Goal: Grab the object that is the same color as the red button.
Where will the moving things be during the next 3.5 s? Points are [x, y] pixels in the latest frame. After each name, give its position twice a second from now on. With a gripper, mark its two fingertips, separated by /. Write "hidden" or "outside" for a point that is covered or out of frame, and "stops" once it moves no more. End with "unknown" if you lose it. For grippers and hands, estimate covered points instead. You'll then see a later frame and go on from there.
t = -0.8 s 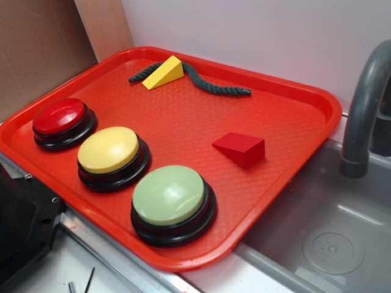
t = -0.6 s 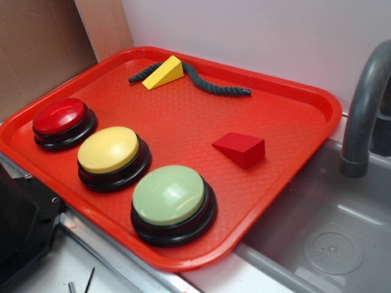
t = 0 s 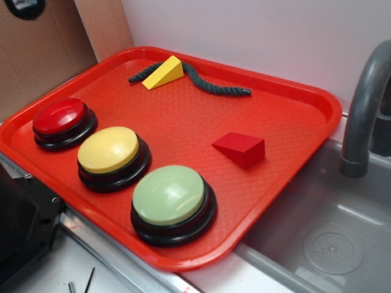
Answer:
red wedge block: [242, 148] [242, 148] [242, 148] [242, 148] [242, 148] [250, 142] [252, 140] [220, 100]
robot's right gripper: outside/[42, 9] [131, 18]/[113, 42] [197, 50]/[171, 80] [242, 102]/[210, 128] [260, 129]/[228, 155] [271, 144]/[237, 169] [271, 150]/[245, 169] [236, 124]/[224, 146]

